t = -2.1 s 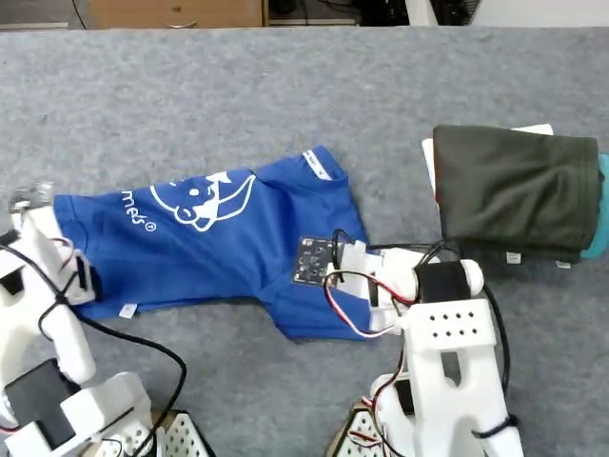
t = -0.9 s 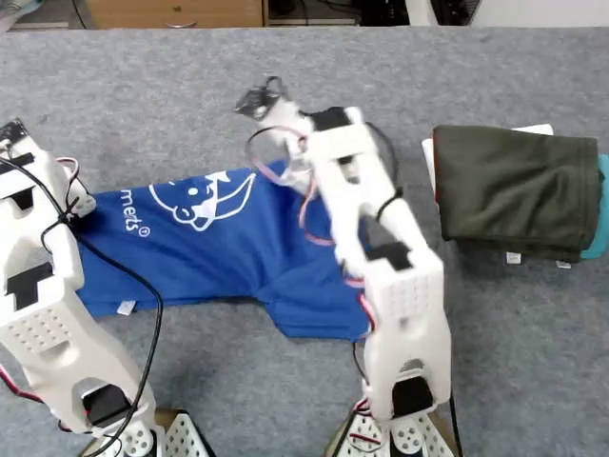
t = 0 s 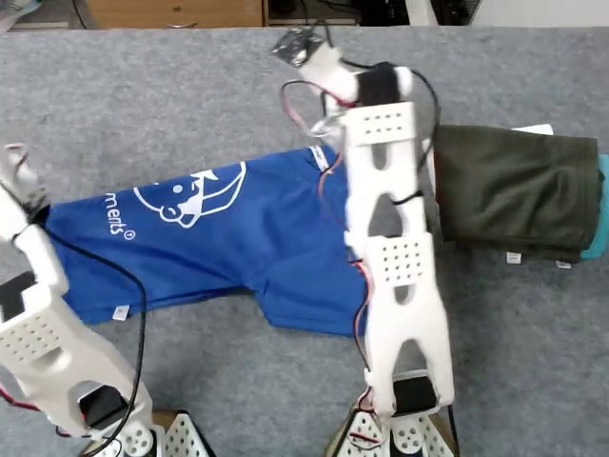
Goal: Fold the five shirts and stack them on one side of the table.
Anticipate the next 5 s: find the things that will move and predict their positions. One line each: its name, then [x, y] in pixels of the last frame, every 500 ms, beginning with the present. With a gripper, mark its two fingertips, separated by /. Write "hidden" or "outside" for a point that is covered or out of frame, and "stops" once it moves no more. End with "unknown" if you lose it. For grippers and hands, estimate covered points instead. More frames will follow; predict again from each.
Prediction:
left gripper: [46, 214]/[39, 218] [69, 239]/[63, 243] [77, 261]/[71, 265] [85, 284]/[78, 288] [84, 307]/[78, 311] [67, 304]/[61, 307] [62, 274]/[55, 278] [55, 254]/[48, 258] [47, 250]/[40, 254] [52, 278]/[46, 282] [52, 278]/[46, 282]
right gripper: [343, 148]/[337, 152] [332, 170]/[326, 175] [339, 165]/[334, 170] [343, 168]/[337, 173] [332, 193]/[327, 198] [339, 176]/[334, 180] [347, 193]/[341, 197] [351, 206]/[345, 211] [351, 214]/[345, 220] [325, 310]/[319, 328] [310, 304]/[304, 332]

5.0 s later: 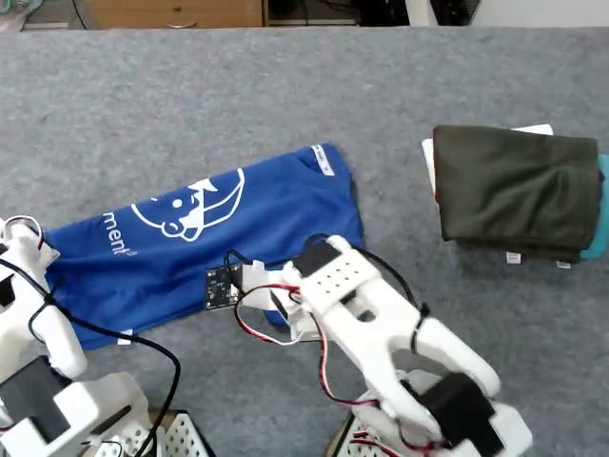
blue printed T-shirt: [207, 248] [207, 248] [207, 248] [204, 246] [194, 243] [194, 243] [194, 243] [195, 242] [205, 237] [230, 226] [252, 217]
left gripper: [52, 278]/[46, 282] [53, 276]/[47, 280] [53, 276]/[47, 280] [53, 276]/[47, 280] [53, 276]/[47, 280] [47, 261]/[36, 273] [41, 245]/[25, 267] [55, 256]/[44, 269] [92, 254]/[85, 258] [156, 223]/[148, 226] [232, 201]/[224, 203]
right gripper: [310, 304]/[304, 332] [308, 304]/[302, 331] [306, 320]/[304, 327] [303, 269]/[299, 276] [281, 213]/[276, 219] [292, 209]/[284, 222] [303, 205]/[292, 225] [314, 222]/[303, 244] [330, 227]/[317, 248] [353, 208]/[337, 226] [380, 197]/[364, 213]

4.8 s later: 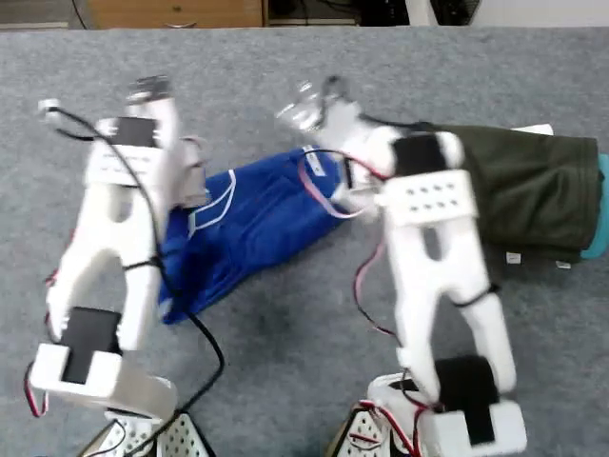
blue printed T-shirt: [245, 219] [263, 214] [267, 213] [268, 212] [269, 211] stops
left gripper: [194, 205]/[187, 207] [288, 195]/[280, 198] [263, 193]/[255, 196] [209, 193]/[201, 196] [155, 193]/[147, 196] [144, 203]/[137, 207] stops
right gripper: [366, 197]/[349, 213] [401, 197]/[386, 213] [370, 200]/[356, 215] [322, 203]/[310, 216] [274, 207]/[264, 218] [294, 198]/[286, 206] [308, 177]/[301, 184] [276, 192]/[269, 199] [302, 193]/[295, 200] [345, 189]/[339, 195] [281, 208]/[274, 214]

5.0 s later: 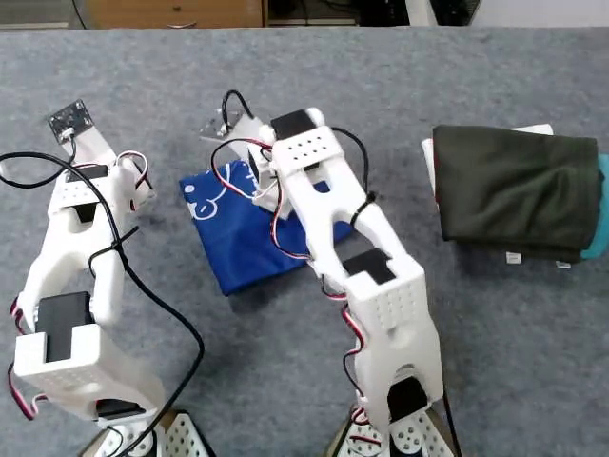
blue printed T-shirt: [273, 211] [274, 211] [274, 211] [277, 211] [280, 211] [280, 211] [279, 210] [279, 207] [327, 188] [442, 157] [527, 180]
folded olive green shirt: [517, 190] [517, 190] [517, 190] [517, 190] [517, 190] [517, 190] [517, 190] [517, 190] [518, 191] [522, 192] [532, 197]
left gripper: [144, 205]/[137, 208] [144, 205]/[137, 208] [168, 177]/[144, 193] [176, 159]/[155, 174] [174, 148]/[157, 161] [151, 193]/[141, 197] [151, 236]/[144, 241] [150, 232]/[144, 237] stops
right gripper: [281, 208]/[274, 214] [392, 210]/[384, 216] [333, 194]/[325, 201] [345, 180]/[337, 187] [360, 169]/[351, 177] [373, 185]/[354, 192] [357, 204]/[327, 206] [338, 199]/[318, 199] [372, 176]/[364, 177] [486, 149]/[478, 146] [603, 195]/[596, 189]

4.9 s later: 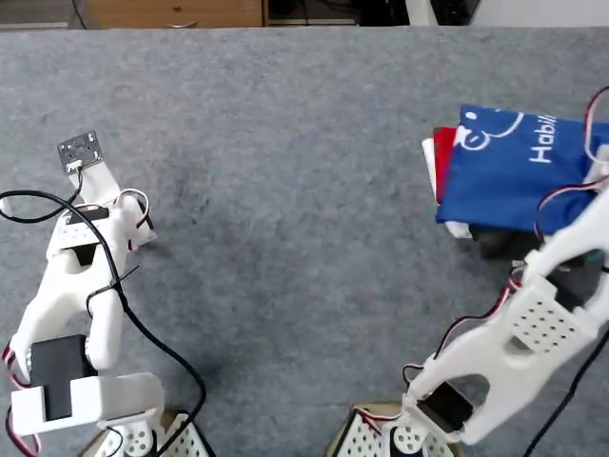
blue printed T-shirt: [525, 177] [532, 189] stops
left gripper: [150, 231]/[144, 236] [150, 231]/[144, 236] [137, 228]/[129, 231] [146, 240]/[136, 243] [156, 270]/[147, 271] [166, 299]/[157, 300] [172, 317]/[164, 317] stops
right gripper: [602, 191]/[596, 187] [606, 208]/[598, 197] [607, 181]/[592, 164] [472, 243]/[450, 235] [442, 268]/[424, 265] [411, 294]/[399, 294] [393, 309]/[383, 312] stops

